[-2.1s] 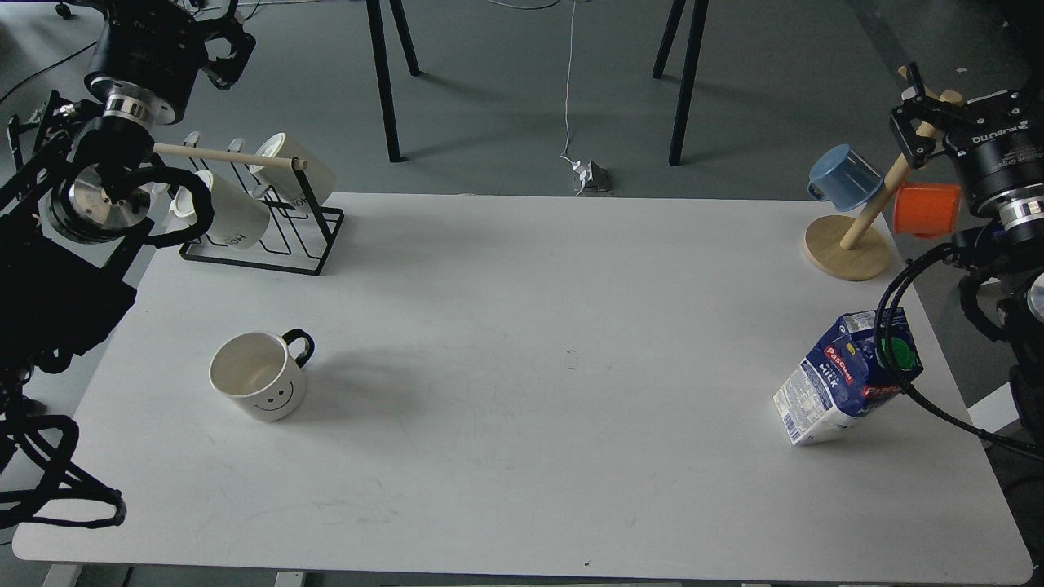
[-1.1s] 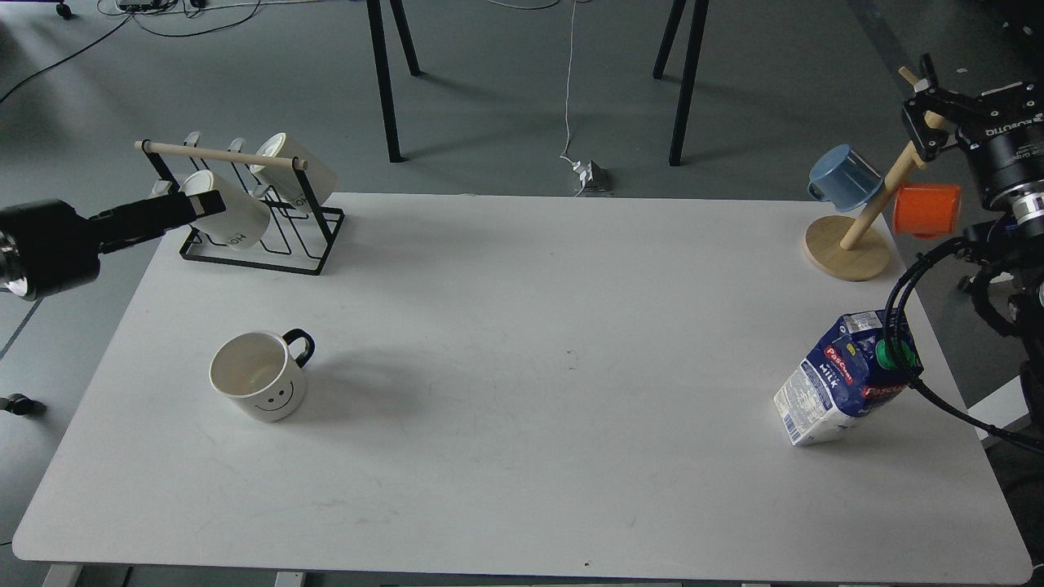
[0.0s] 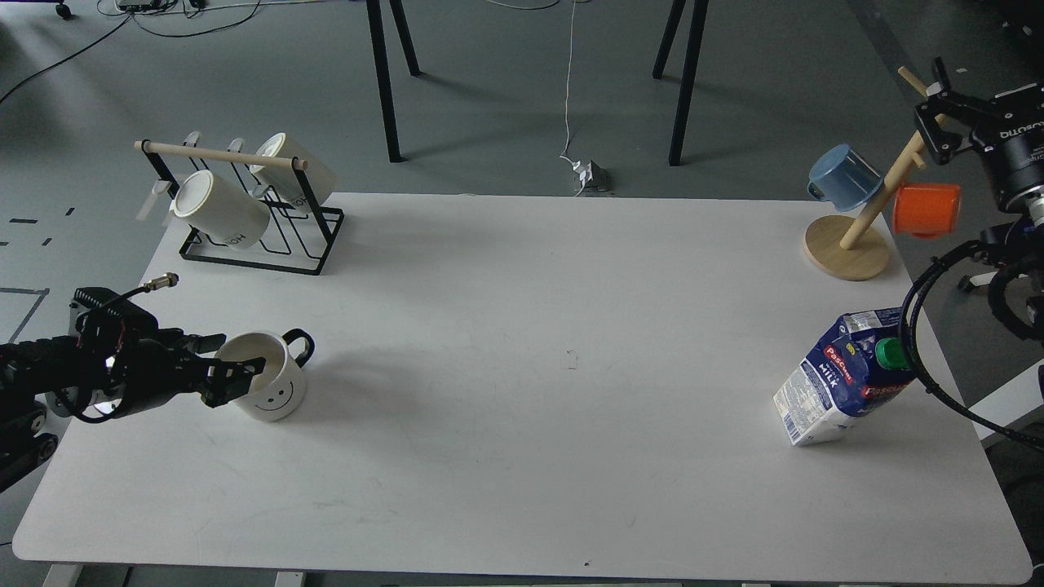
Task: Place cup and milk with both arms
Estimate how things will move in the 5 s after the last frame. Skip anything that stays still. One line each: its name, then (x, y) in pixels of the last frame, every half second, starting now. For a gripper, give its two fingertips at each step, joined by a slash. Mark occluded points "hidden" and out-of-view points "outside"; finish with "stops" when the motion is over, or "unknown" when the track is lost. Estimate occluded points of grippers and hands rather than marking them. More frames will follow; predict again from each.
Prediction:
white smiley mug with black handle: (261, 375) (298, 350) (347, 316) (576, 341) (597, 392) (593, 403) stops
robot's left gripper: (251, 368)/(219, 350) (246, 364)/(244, 363) (317, 298)/(316, 297) (565, 313)/(564, 312) (586, 367)/(584, 364) (574, 382)/(566, 371) (598, 328)/(560, 295) outside outside outside outside/(255, 14)
robot's right gripper: outside/(941, 68) outside/(954, 65) outside/(960, 68) outside/(989, 55) outside/(985, 68) outside/(989, 74) outside/(1004, 75) outside outside outside/(994, 439) (951, 448)/(866, 458)

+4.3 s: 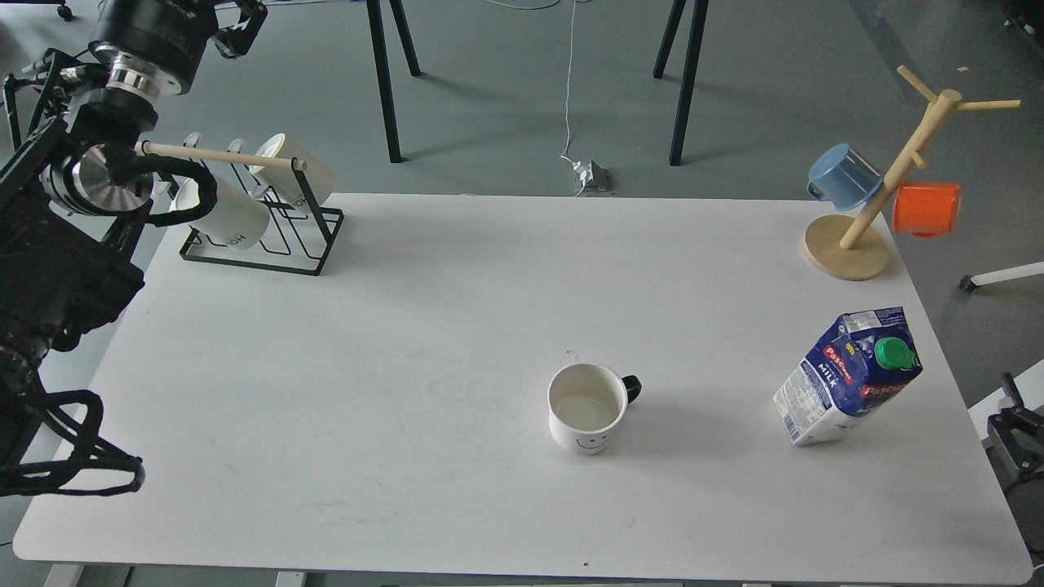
white smiley mug with black handle: (590, 408) (590, 408) (590, 408) (590, 408) (590, 408) (590, 408) (572, 413) stops
blue and white milk carton with green cap: (845, 377) (845, 377) (845, 377) (845, 377) (843, 375) (837, 372) (706, 372) (666, 381) (653, 386) stops
robot's left gripper: outside outside/(255, 14) outside/(248, 9) outside/(238, 9) outside/(218, 6) outside/(205, 7) outside/(204, 7) outside/(206, 16) outside/(205, 25) stops
robot's right gripper: outside/(1017, 377) (995, 474)/(907, 484) (922, 419)/(840, 430) (923, 393)/(845, 402) (898, 365)/(848, 373) (874, 361)/(842, 366) (733, 358)/(703, 368) (697, 372)/(662, 385) (702, 372)/(647, 394) (709, 386)/(641, 413) (726, 440)/(657, 469)

